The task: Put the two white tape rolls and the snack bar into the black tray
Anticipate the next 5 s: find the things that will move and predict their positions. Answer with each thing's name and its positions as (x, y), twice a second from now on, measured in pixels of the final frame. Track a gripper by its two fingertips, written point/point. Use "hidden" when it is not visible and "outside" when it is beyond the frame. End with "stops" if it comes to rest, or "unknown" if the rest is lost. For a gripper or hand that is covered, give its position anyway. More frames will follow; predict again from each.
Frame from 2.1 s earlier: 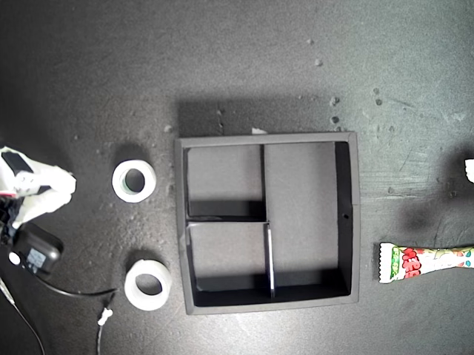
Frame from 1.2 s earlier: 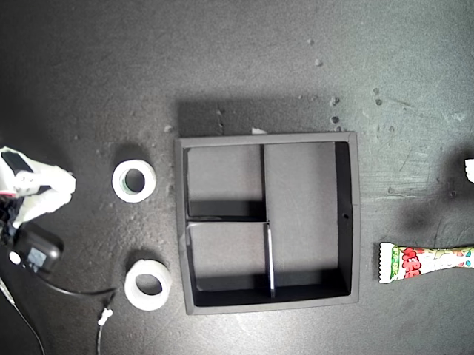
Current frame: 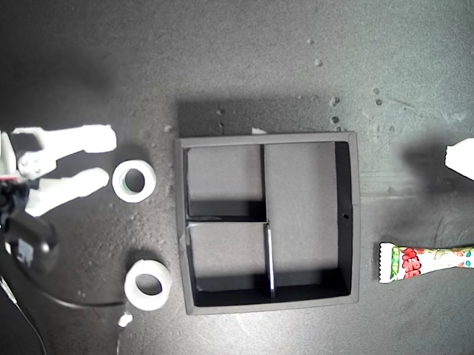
small white tape roll: (134, 181) (134, 181) (134, 181) (134, 181) (134, 183) (133, 186) (132, 188) (141, 200) (165, 233) (203, 273) (233, 303)
left gripper: (115, 138)/(107, 175) (127, 167)/(124, 187) (119, 206)/(108, 206) (134, 200)/(115, 201) (139, 191)/(117, 195) (139, 190)/(115, 196) (135, 190)/(114, 197) (136, 202)/(123, 206) (162, 234)/(147, 238) (199, 275)/(185, 279) (231, 304)/(217, 310)
right gripper: (446, 162)/(447, 150) (442, 189)/(444, 177) (444, 183)/(445, 170) (444, 188)/(445, 175) (444, 193)/(445, 179) (443, 194)/(444, 181) (444, 204)/(447, 187) (453, 220)/(455, 193) outside outside outside

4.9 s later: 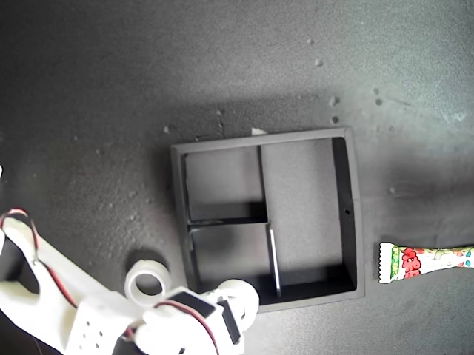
small white tape roll: (233, 305) (233, 294) (234, 283) (235, 274) stops
large white tape roll: (148, 285) hidden hidden hidden (148, 285) (148, 285) (148, 285) (147, 283) (145, 279) (137, 280) (153, 261)
colorful wrapped snack bar: (452, 260) (452, 260) (452, 260) (452, 260) (455, 262) (460, 241) (463, 209) (463, 194) (457, 193) (460, 188) (455, 185)
left gripper: (230, 307)/(216, 313) (238, 291)/(218, 301) (246, 274)/(219, 289) (232, 263)/(203, 279) (129, 273)/(113, 279) (95, 263)/(83, 263) (130, 287)/(111, 287) (147, 291)/(125, 296) (141, 285)/(126, 291) (133, 283)/(119, 290) (152, 261)/(132, 267)
right gripper: outside outside outside (459, 311)/(438, 257) (460, 282)/(444, 251) (457, 253)/(455, 229) (454, 223)/(460, 200) (454, 212)/(459, 189) (447, 212)/(456, 187) (454, 206)/(462, 182) (462, 197)/(456, 175)

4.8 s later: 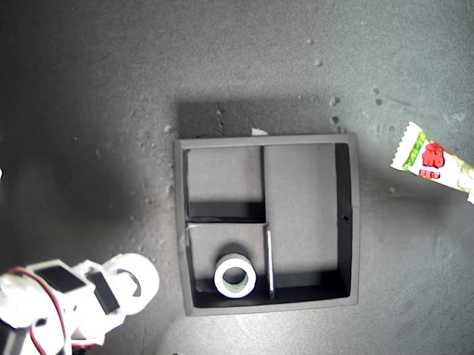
large white tape roll: (129, 284) (188, 226) (206, 206) (221, 189) stops
colorful wrapped snack bar: (471, 180) (430, 194) (390, 210) (358, 223) (325, 213) (313, 209) stops
left gripper: (127, 285)/(110, 291) (188, 225)/(164, 231) (203, 210)/(187, 217) (219, 197)/(201, 206) (112, 197)/(101, 212) (69, 192)/(63, 207) (75, 184)/(70, 197) (88, 183)/(84, 196) (79, 180)/(75, 194) (74, 179)/(70, 193) (74, 179)/(70, 193)
right gripper: (469, 197)/(473, 177) (452, 195)/(430, 172) (397, 215)/(376, 199) (353, 230)/(333, 220) (345, 237)/(300, 220) outside (463, 169)/(464, 153) (454, 169)/(455, 155) (460, 175)/(458, 161) (465, 178)/(461, 165) (467, 177)/(463, 164)

